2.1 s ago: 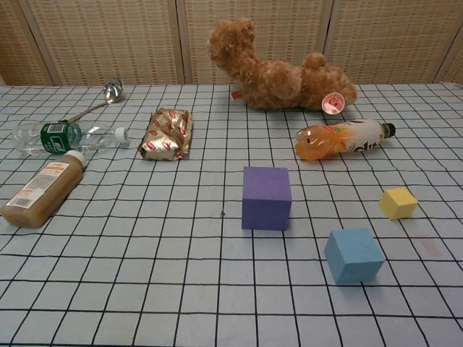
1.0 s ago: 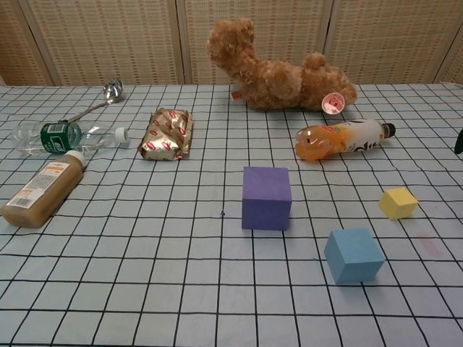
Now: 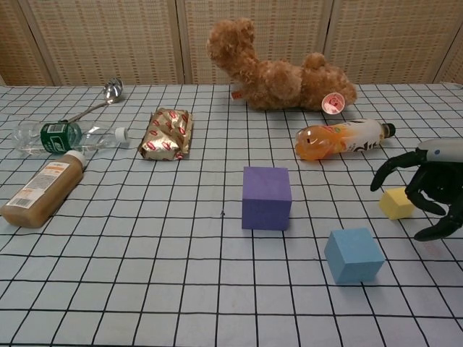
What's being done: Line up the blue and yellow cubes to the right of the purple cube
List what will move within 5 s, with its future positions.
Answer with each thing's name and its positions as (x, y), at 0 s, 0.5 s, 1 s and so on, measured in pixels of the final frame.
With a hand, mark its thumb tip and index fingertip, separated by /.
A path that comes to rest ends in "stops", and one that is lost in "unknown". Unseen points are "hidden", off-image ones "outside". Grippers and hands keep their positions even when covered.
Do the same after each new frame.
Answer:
blue cube: (354, 256) (354, 256) (354, 256) (354, 259) (354, 260) (355, 258) (356, 247) (348, 216) (327, 205) (313, 203) (309, 202)
right robot hand: (415, 237)/(373, 190) (413, 267)/(369, 220) (396, 275)/(362, 233) (387, 277)/(362, 238) (384, 280)/(361, 239) (377, 280)/(354, 238) (372, 267)/(357, 228) (361, 234)/(352, 199) (339, 220)/(331, 188) (325, 217)/(318, 187) (319, 216)/(313, 186)

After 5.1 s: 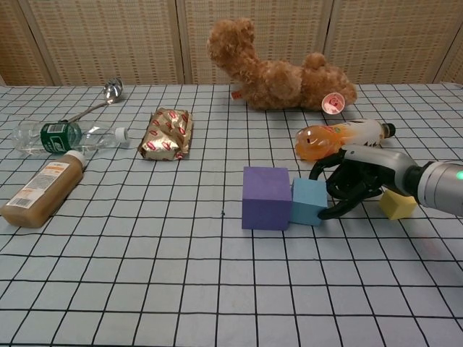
purple cube: (266, 198) (264, 198) (263, 198) (263, 198) (263, 198) (260, 199) stops
blue cube: (308, 202) (304, 204) (303, 204) (303, 204) (303, 204) (300, 204) (296, 205) stops
right robot hand: (318, 215)/(312, 186) (313, 217)/(307, 188) (316, 217)/(305, 185) (323, 210)/(303, 173) (331, 202)/(321, 190) (325, 202)/(318, 196) (335, 195)/(325, 185) (382, 204)/(357, 171) (413, 216)/(386, 178) (415, 218)/(399, 191) (406, 216)/(401, 194)

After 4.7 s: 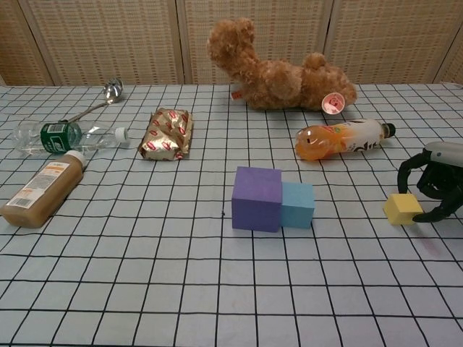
yellow cube: (403, 209) (394, 206) (362, 205) (348, 209) (335, 211) (328, 211) (327, 211) stops
right robot hand: (413, 219)/(403, 195) (402, 215)/(399, 193) (370, 214)/(367, 192) (355, 217)/(353, 196) (342, 218)/(340, 197) (334, 218)/(333, 198) (332, 217)/(325, 194) (340, 210)/(322, 182) (355, 204)/(343, 196) (351, 206)/(342, 206) (345, 208)/(337, 209)

